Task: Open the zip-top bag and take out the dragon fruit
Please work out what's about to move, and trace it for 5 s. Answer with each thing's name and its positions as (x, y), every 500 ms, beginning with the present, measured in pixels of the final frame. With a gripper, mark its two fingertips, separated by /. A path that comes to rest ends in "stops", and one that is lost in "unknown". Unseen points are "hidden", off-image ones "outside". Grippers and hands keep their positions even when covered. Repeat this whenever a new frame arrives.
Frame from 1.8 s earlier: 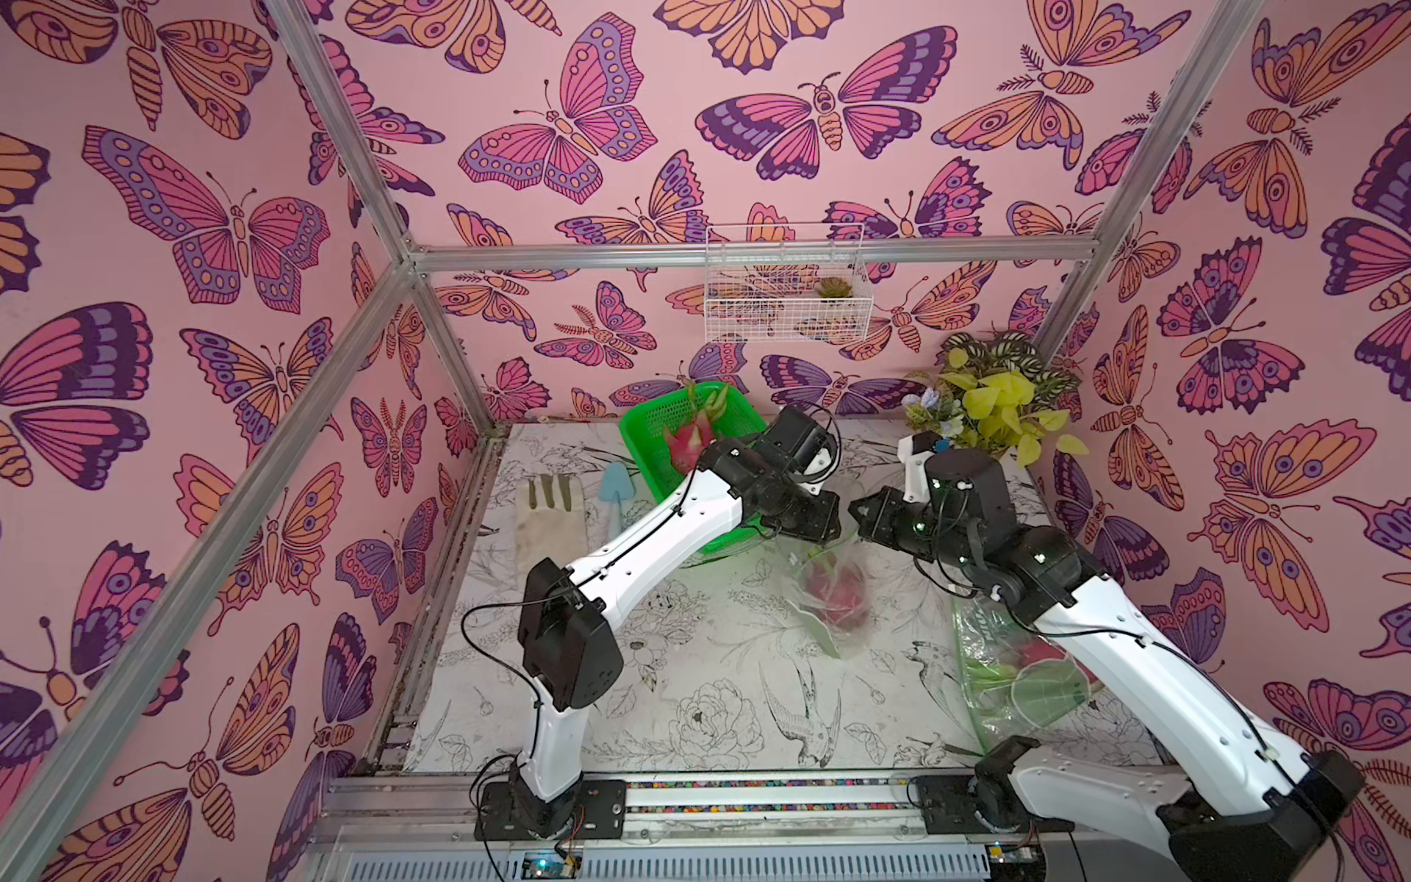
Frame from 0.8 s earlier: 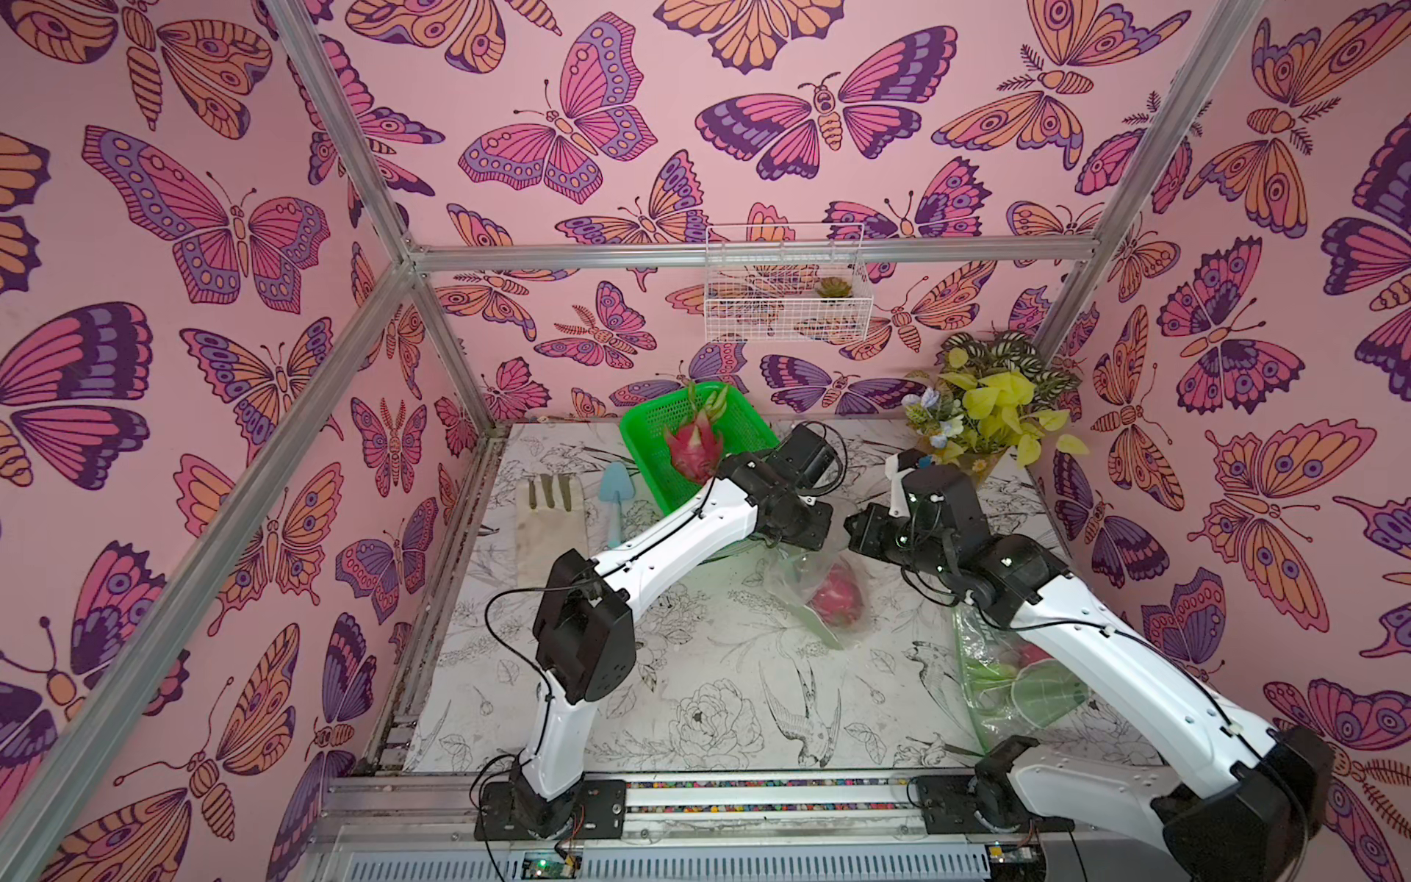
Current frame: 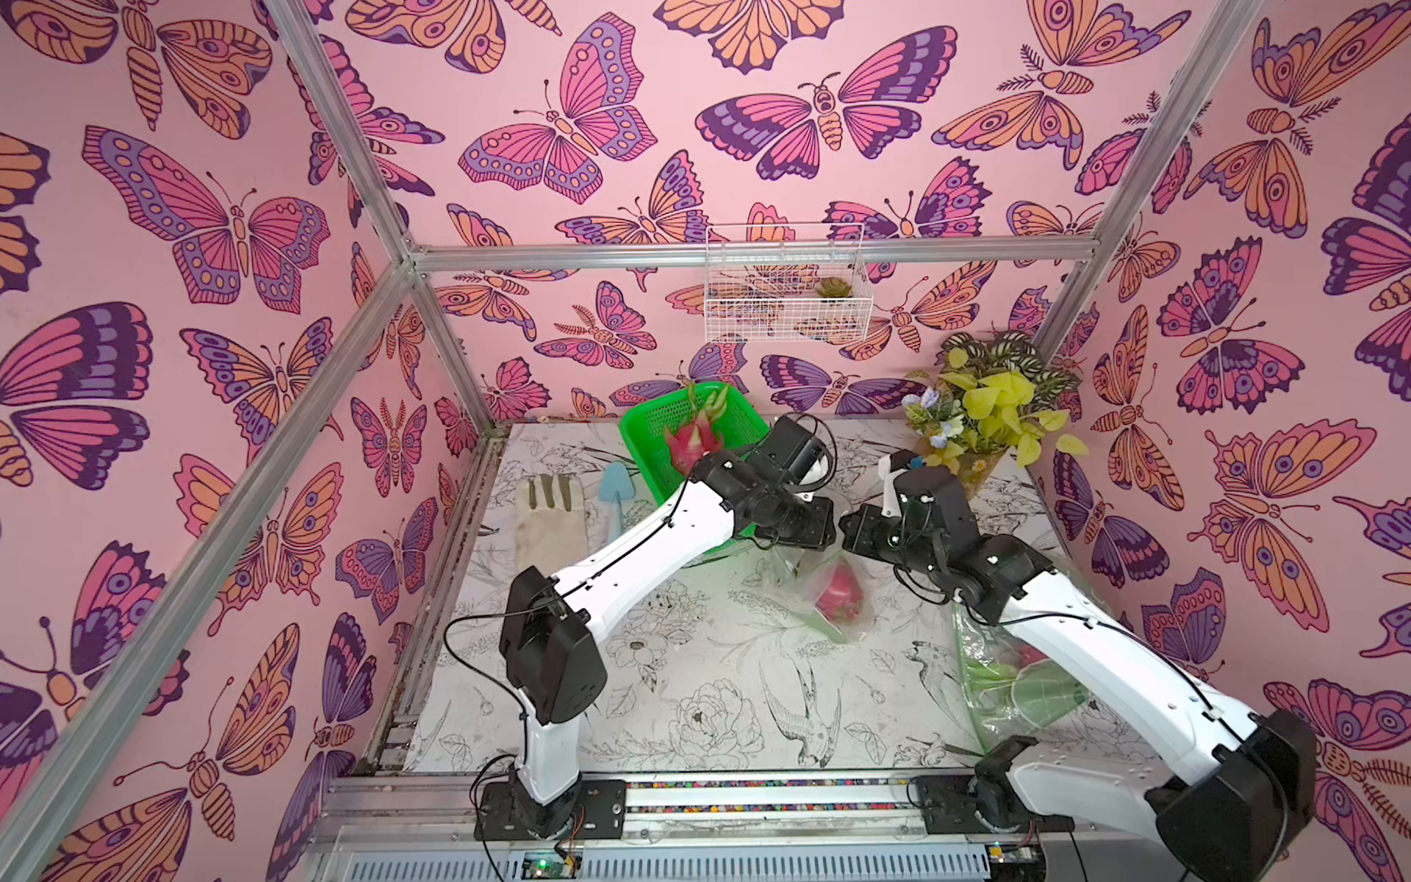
robot's left gripper: (814, 537)/(836, 540) (820, 515)/(845, 516) (825, 521)/(854, 521) (802, 516)/(827, 520) (777, 524)/(803, 529) (806, 510)/(834, 513) (816, 520)/(844, 521) (805, 535)/(831, 536) (813, 542)/(839, 542) (788, 542)/(811, 542) (797, 537)/(819, 536)
robot's right gripper: (840, 522)/(841, 522) (844, 509)/(845, 510) (847, 492)/(848, 492) (846, 496)/(847, 497) (839, 498)/(839, 498) (834, 498)/(834, 499) (838, 504)/(839, 505) (837, 503)/(837, 503) (822, 498)/(837, 504) (890, 492)/(909, 504) (856, 542)/(883, 560)

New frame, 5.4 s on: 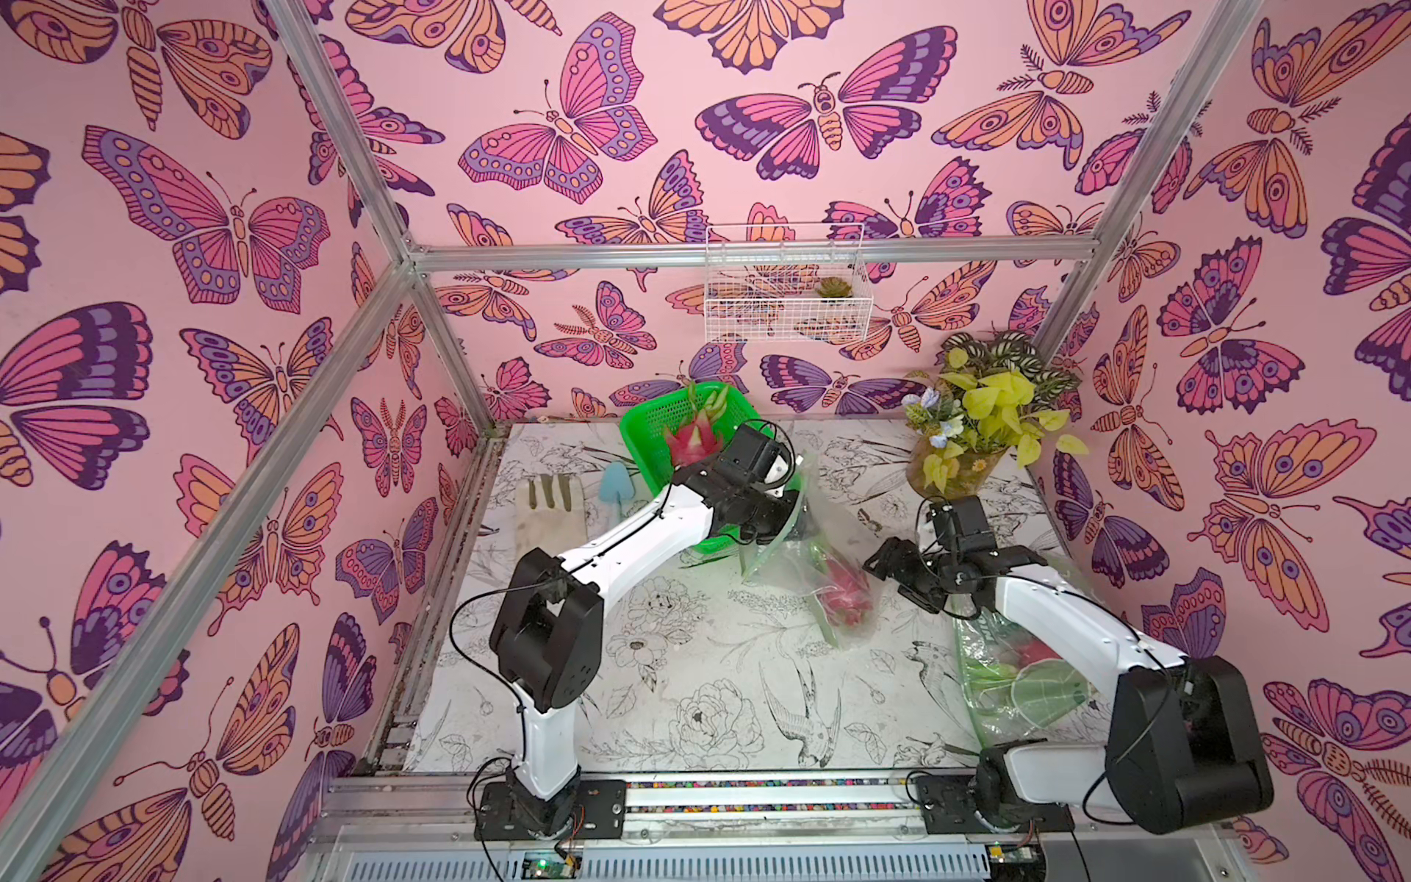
clear zip-top bag: (816, 567) (817, 567) (820, 564) (829, 558) (830, 571) (830, 581) (825, 578) (818, 587) (816, 602) (824, 611) (832, 620)
pink dragon fruit: (842, 591) (842, 594) (842, 593) (864, 569) (870, 580) (874, 584) (859, 576) (829, 604) (825, 617) (835, 621) (845, 625)
robot's left gripper: (799, 534)/(821, 531) (799, 539)/(820, 536) (787, 544)/(808, 541) (783, 552)/(804, 549) (771, 571)/(793, 566) (760, 600)/(781, 594) (753, 600)/(771, 593) (750, 592)/(769, 584) (724, 595)/(742, 586) (740, 615)/(753, 608) (770, 611)/(780, 606)
robot's right gripper: (865, 565)/(897, 588) (859, 570)/(886, 595) (861, 574)/(863, 575) (882, 529)/(882, 529) (900, 528)/(901, 529) (889, 538)/(890, 539) (884, 525)/(884, 526) (885, 546)/(885, 547) (886, 559)/(887, 559) (874, 561)/(874, 561) (869, 568)/(870, 568)

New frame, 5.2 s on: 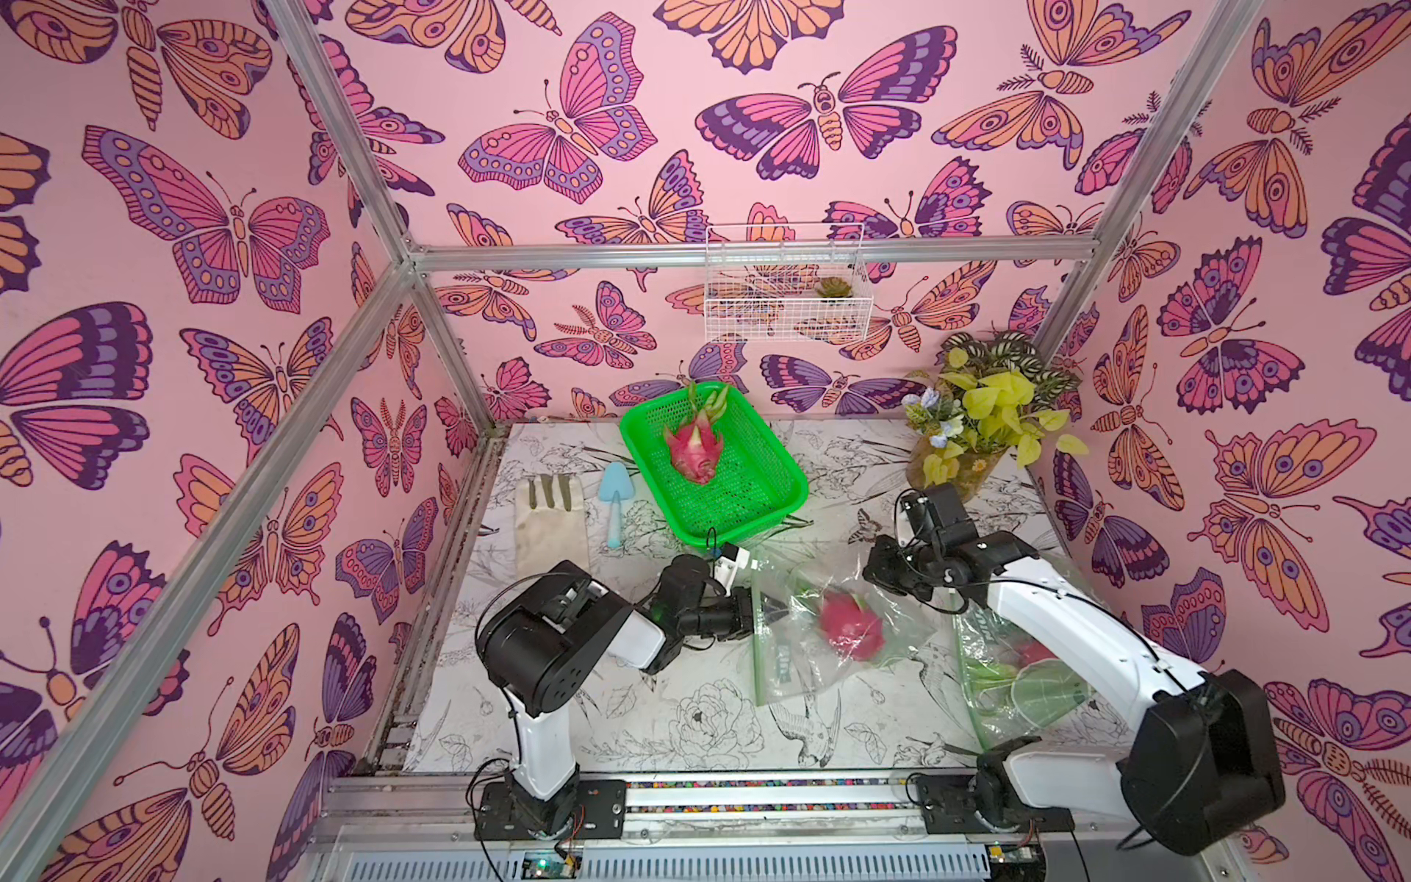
pink dragon fruit: (849, 626) (849, 626) (849, 626) (851, 628) (853, 628) (855, 628) (865, 631) (865, 631) (856, 632) (841, 636) (817, 644)
robot's left gripper: (779, 616)/(788, 611) (787, 610)/(798, 605) (799, 604)/(807, 599) (801, 622)/(809, 618) (807, 631)/(815, 626) (816, 630)/(824, 625) (831, 634)/(838, 630) (836, 647)/(842, 645) (835, 643)/(835, 643) (804, 640)/(805, 640) (773, 652)/(774, 652)

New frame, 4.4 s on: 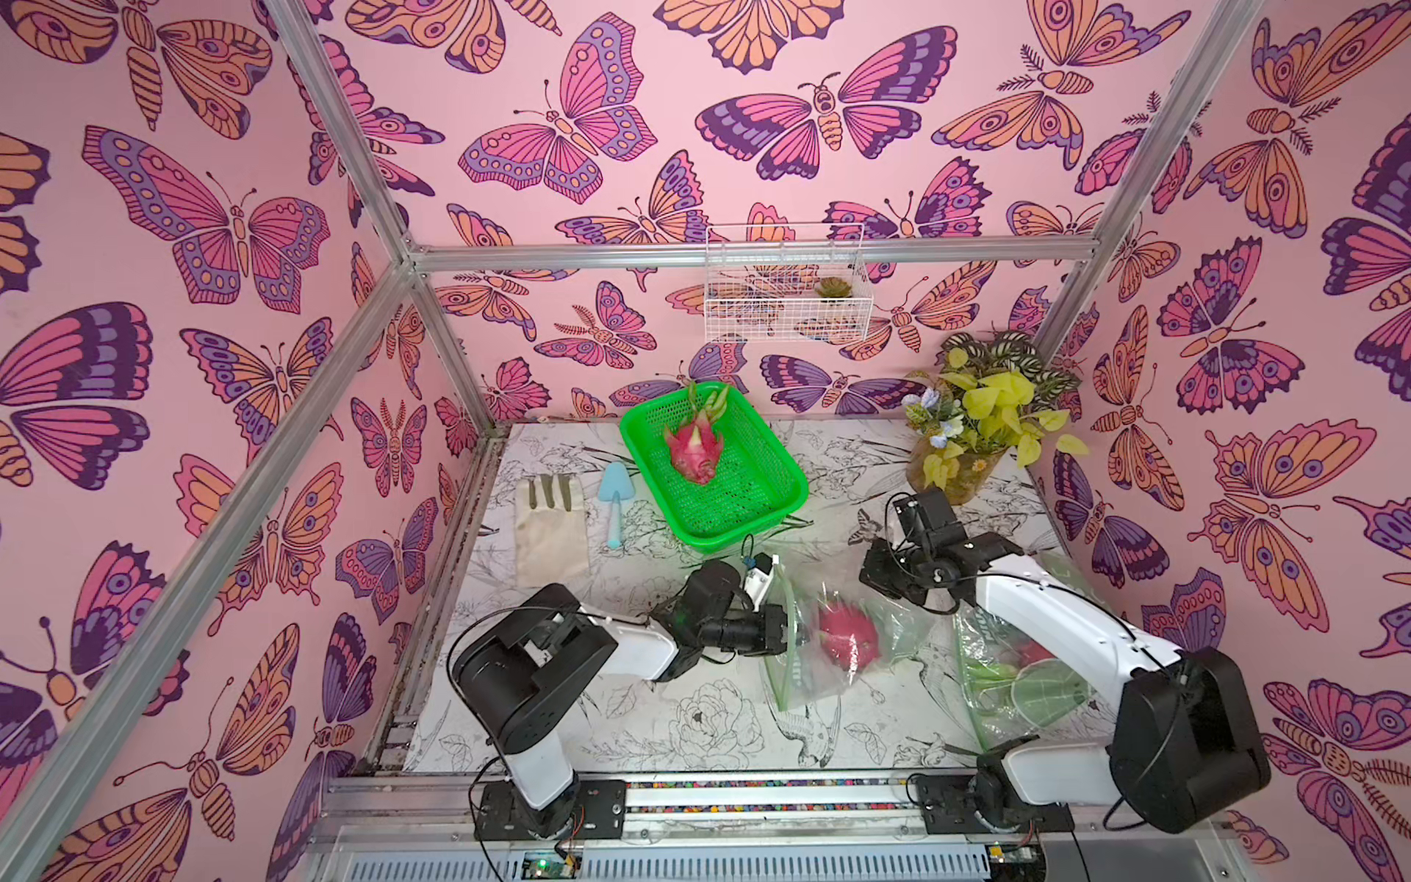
clear zip-top bag: (840, 628) (827, 629) (813, 630) (805, 631) (798, 631) (793, 627) (790, 620) (787, 618) (789, 621) (801, 618) (818, 617)
pink dragon fruit: (844, 635) (821, 643) (797, 652) (790, 648) (786, 643) (786, 640) (787, 638) (784, 636) (777, 643) (761, 646) (730, 650)
robot's left gripper: (811, 636)/(811, 636) (780, 652)/(780, 652) (744, 666)/(745, 666) (737, 663)/(737, 663) (742, 623)/(750, 620) (758, 618)/(772, 609) (767, 612)/(781, 601) (782, 603)/(789, 597) (782, 598)/(784, 597) (776, 593)/(778, 593) (746, 588)/(748, 589)
robot's right gripper: (862, 577)/(862, 577) (867, 576)/(867, 577) (869, 579)/(869, 579) (867, 577)/(867, 578) (845, 577)/(846, 578) (818, 592)/(818, 592) (801, 604)/(801, 604) (795, 607)/(795, 608) (824, 589)/(825, 590) (876, 583)/(876, 584) (891, 588)/(892, 588)

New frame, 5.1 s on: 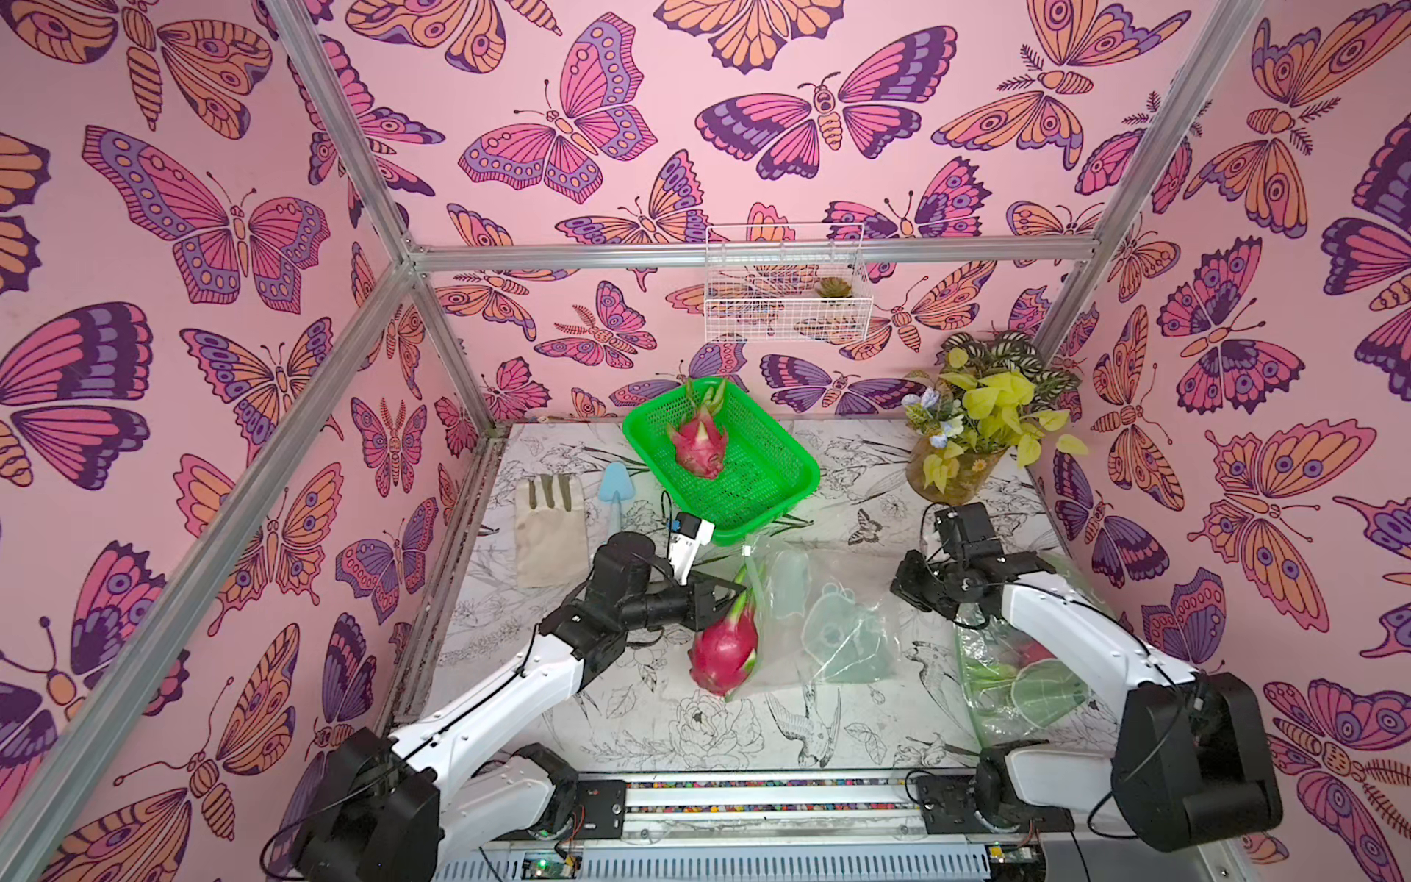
clear zip-top bag: (820, 617) (817, 612) (814, 614) (801, 622) (763, 630) (720, 641) (697, 641) stops
pink dragon fruit: (725, 650) (694, 612) (703, 503) (741, 461) stops
robot's left gripper: (742, 590)/(744, 591) (704, 576)/(706, 576) (694, 425)/(696, 424) (734, 415)/(736, 414) (752, 419)/(755, 419) (738, 430)/(759, 429) (703, 416)/(727, 415) (674, 523)/(698, 520) (691, 519)/(715, 518) (702, 522)/(726, 521) (704, 519)/(727, 519)
robot's right gripper: (893, 589)/(893, 589) (898, 588)/(898, 589) (893, 586)/(893, 587) (879, 585)/(880, 585) (840, 584)/(841, 584) (792, 586)/(792, 586) (760, 578)/(760, 578) (754, 570)/(774, 583) (864, 559)/(898, 567) (925, 606)/(980, 611) (939, 612)/(988, 621)

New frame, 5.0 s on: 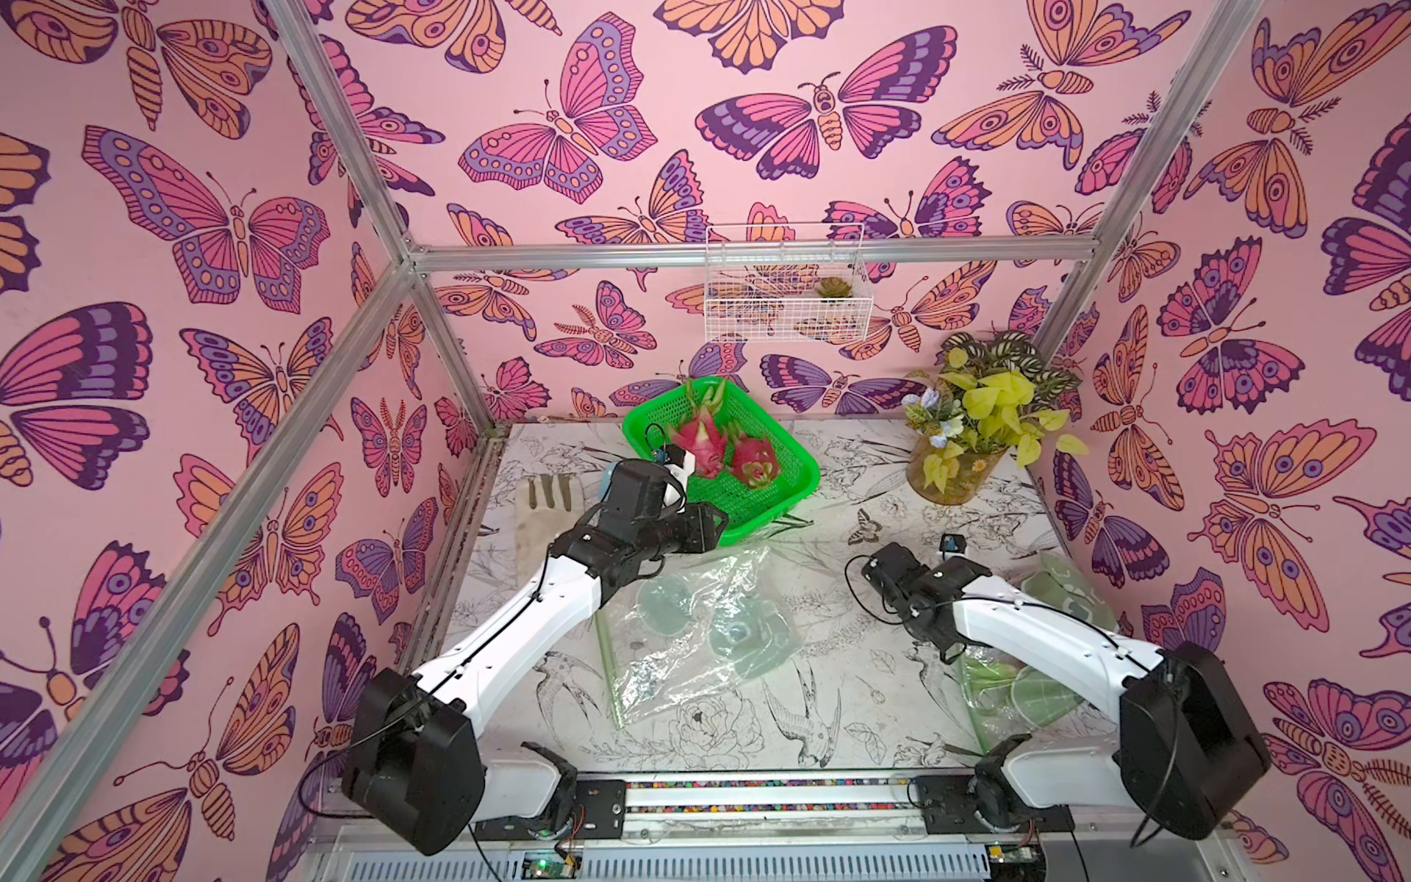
zip-top bag with green print: (1027, 655) (1018, 655) (980, 655) (938, 641) (902, 628) (903, 640) (895, 641) (889, 642) (886, 637) (882, 620) (885, 590)
pink dragon fruit: (1050, 653) (1040, 654) (994, 657) (938, 653) (887, 641) (890, 648) (883, 648) (875, 648) (873, 645) (869, 632) (872, 606)
robot's left gripper: (704, 519)/(727, 519) (705, 517)/(728, 516) (718, 511)/(739, 513) (752, 490)/(768, 498) (785, 484)/(794, 500) (811, 519)/(811, 544) (852, 536)/(842, 562) (863, 548)/(853, 568) (857, 560)/(856, 561) (871, 530)/(871, 530) (871, 511)/(871, 511)
robot's right gripper: (939, 612)/(988, 621) (954, 614)/(955, 614) (933, 590)/(935, 590) (934, 576)/(935, 575) (929, 562)/(931, 562) (902, 580)/(903, 579) (873, 588)/(874, 586) (870, 586)/(871, 584) (871, 582)/(872, 580) (880, 550)/(895, 529) (875, 525)/(893, 496)

